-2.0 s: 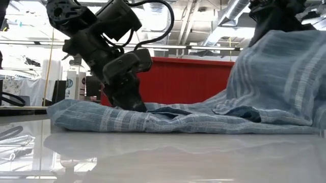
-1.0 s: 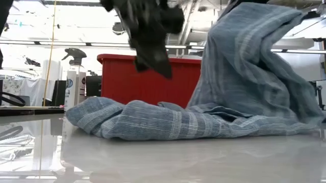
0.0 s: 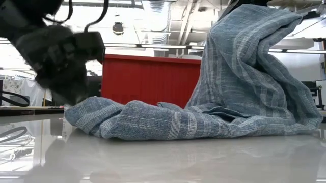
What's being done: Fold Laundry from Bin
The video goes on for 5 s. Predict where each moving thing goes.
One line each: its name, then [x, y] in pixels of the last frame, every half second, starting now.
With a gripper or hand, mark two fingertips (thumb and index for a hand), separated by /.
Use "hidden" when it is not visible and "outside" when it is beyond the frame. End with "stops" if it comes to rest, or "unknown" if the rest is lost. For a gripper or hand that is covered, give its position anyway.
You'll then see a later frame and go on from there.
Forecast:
blue plaid garment: [224, 89] [227, 89] [232, 85] [229, 88] [225, 91] [216, 99] [209, 100] [202, 94] [195, 95] [188, 100] [186, 99]
left gripper: [88, 111]/[81, 109] [107, 117]/[101, 115] [125, 113]/[119, 111] [124, 86]/[118, 84] [122, 59]/[117, 56] [120, 58]/[116, 55] [119, 57]/[115, 55] [119, 57]/[115, 55] [128, 42]/[123, 40] [139, 27]/[134, 26] [137, 58]/[131, 57]
right gripper: [214, 24]/[220, 27] [214, 24]/[220, 27] [212, 16]/[218, 19] [197, 24]/[203, 27] [182, 32]/[188, 36] [166, 52]/[172, 54] [153, 57]/[165, 57] [143, 41]/[167, 39] [158, 31]/[176, 38] [186, 32]/[190, 50] [199, 58]/[206, 69]

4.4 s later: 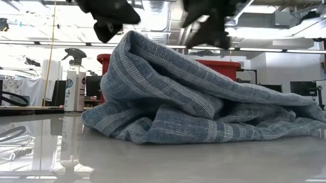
blue plaid garment: [188, 100] [186, 99] [184, 99] [184, 100] [184, 102] [186, 103] [188, 106] stops
left gripper: [140, 21]/[134, 20] [138, 52]/[132, 51] [136, 82]/[129, 82] [140, 68]/[133, 68] [133, 74]/[128, 72] [125, 88]/[120, 87] [121, 87]/[117, 86] [123, 82]/[118, 81] [128, 64]/[124, 63] [127, 47]/[123, 47] [122, 46]/[119, 47]
right gripper: [183, 26]/[187, 47] [197, 53]/[202, 65] [210, 80]/[218, 83] [194, 69]/[200, 68] [134, 56]/[146, 58] [117, 47]/[130, 50] [138, 33]/[147, 33] [174, 66]/[181, 66] [183, 81]/[189, 81] [197, 53]/[200, 51] [214, 61]/[218, 60]

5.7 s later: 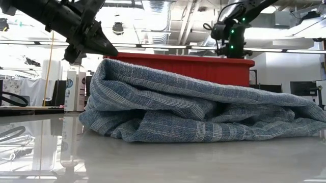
blue plaid garment: [188, 106] [188, 106] [188, 106] [188, 106] [159, 107] [94, 109] [41, 111] [31, 112] [31, 112] [29, 112] [25, 113]
left gripper: [118, 54]/[114, 55] [101, 68]/[96, 66] [111, 78]/[106, 77] [123, 48]/[118, 47] [131, 0]/[126, 0] outside outside outside outside outside outside
right gripper: [233, 79]/[237, 79] [230, 46]/[233, 44] [229, 29]/[232, 29] [226, 53]/[229, 52] [214, 96]/[219, 96] [171, 96]/[177, 95] [115, 58]/[119, 56] [102, 46]/[107, 46] [100, 42]/[105, 43] [82, 57]/[89, 59] [55, 86]/[62, 87]

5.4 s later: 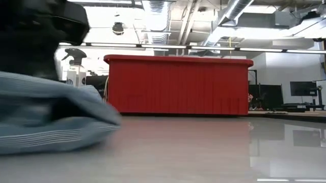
left gripper: outside outside outside outside outside outside outside [180, 83]/[170, 83] [170, 89]/[159, 89] [166, 96]/[159, 96] [165, 93]/[161, 93]
right gripper: [33, 109]/[41, 109] [110, 68]/[116, 67] [188, 27]/[191, 25] [212, 45]/[217, 44] [207, 72]/[214, 72] [213, 55]/[219, 55] [219, 37]/[225, 38] [221, 31]/[226, 32] [216, 38]/[222, 39] [214, 40]/[220, 42] [214, 40]/[219, 42]
human hand: outside outside outside outside outside outside outside outside [122, 41]/[174, 20] [76, 54]/[110, 45] [55, 69]/[81, 60]

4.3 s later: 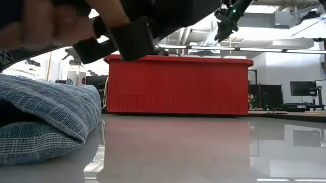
teal shorts: hidden hidden hidden hidden [167, 37] [149, 10] hidden [193, 46] [239, 46] [247, 91] [251, 95]
left gripper: [167, 94]/[158, 94] [165, 99]/[161, 99] [165, 84]/[162, 84] [165, 71]/[162, 71] outside outside outside outside outside [149, 4]/[176, 0] [145, 5]/[169, 0]
right gripper: [214, 40]/[220, 42] [214, 40]/[220, 42] [214, 40]/[219, 42] [214, 39]/[219, 41] [213, 34]/[217, 37] [209, 17]/[210, 23] outside outside outside outside outside
human hand: [91, 45]/[128, 36] [55, 69]/[81, 60] outside outside outside outside outside outside outside outside outside

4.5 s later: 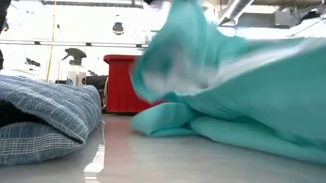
teal shorts: [247, 91] [251, 95] [256, 98] [260, 101] [258, 103] [257, 104] [257, 104] [257, 104] [237, 74] [211, 63] [199, 59]
left gripper: [149, 4]/[176, 0] [145, 5]/[169, 0] [142, 5]/[162, 0] [139, 6]/[155, 0] [144, 32]/[161, 31] [148, 62]/[163, 62] [151, 97]/[155, 91] [160, 97]/[160, 94] [154, 45]/[155, 43] outside outside

